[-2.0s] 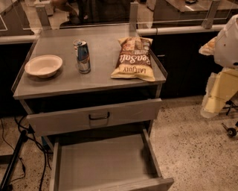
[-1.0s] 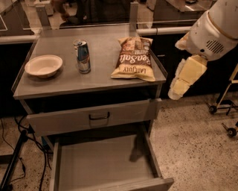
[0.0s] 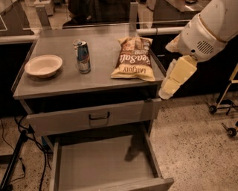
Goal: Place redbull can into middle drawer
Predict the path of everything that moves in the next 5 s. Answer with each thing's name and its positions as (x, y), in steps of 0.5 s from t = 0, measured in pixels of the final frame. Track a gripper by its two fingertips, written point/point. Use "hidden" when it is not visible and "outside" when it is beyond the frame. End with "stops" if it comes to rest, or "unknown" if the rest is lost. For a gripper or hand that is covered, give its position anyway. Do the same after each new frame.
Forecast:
yellow-fingered robot gripper: (163, 97)/(167, 47) (138, 86)/(143, 42) (127, 82)/(133, 40) (121, 80)/(128, 41) (109, 76)/(119, 41) (98, 73)/(111, 41) (94, 72)/(107, 42) (91, 73)/(103, 43) (87, 73)/(98, 44) (83, 73)/(94, 45) (80, 70)/(90, 44)

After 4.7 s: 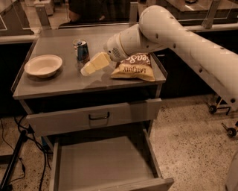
blue and silver Red Bull can: (82, 56) (82, 56) (82, 56) (82, 56) (82, 56) (83, 55) (83, 54) (83, 53) (83, 50) (85, 53) (90, 58)
yellow-fingered robot gripper: (83, 73)/(94, 46) (78, 69)/(88, 44) (74, 65)/(83, 41) (71, 64)/(79, 42) (71, 62)/(77, 45) (72, 58)/(76, 48) (73, 56)/(76, 49) (73, 55)/(76, 47) (73, 53)/(76, 45) (73, 55)/(78, 47) (78, 62)/(83, 52)

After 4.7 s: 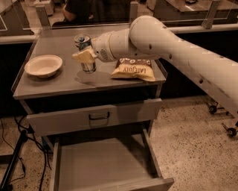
blue and silver Red Bull can: (86, 54) (93, 61) (97, 69) (100, 77) (103, 83) (107, 92) (113, 106) (111, 109) (107, 118) (107, 129) (106, 133)
yellow-fingered robot gripper: (74, 56)/(78, 48) (80, 64)/(85, 54) (84, 72)/(89, 61) (87, 80)/(93, 68) (90, 86)/(96, 75) (94, 94)/(100, 84) (101, 108)/(108, 98) (99, 110)/(108, 101) (95, 118)/(106, 110) (95, 128)/(106, 122) (94, 132)/(106, 125)

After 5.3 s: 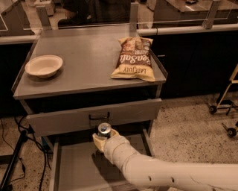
blue and silver Red Bull can: (105, 137) (106, 140) (107, 144) (107, 147) (107, 150) (109, 152) (111, 153) (112, 151) (112, 150) (112, 154) (112, 155)
yellow-fingered robot gripper: (94, 135)/(106, 129) (95, 139)/(107, 133) (96, 143)/(108, 137) (97, 146)/(110, 141) (97, 149)/(111, 144) (100, 151)/(114, 147) (103, 152)/(116, 150) (104, 150)/(117, 148) (105, 148)/(118, 147) (105, 152)/(118, 151) (105, 154)/(118, 153)

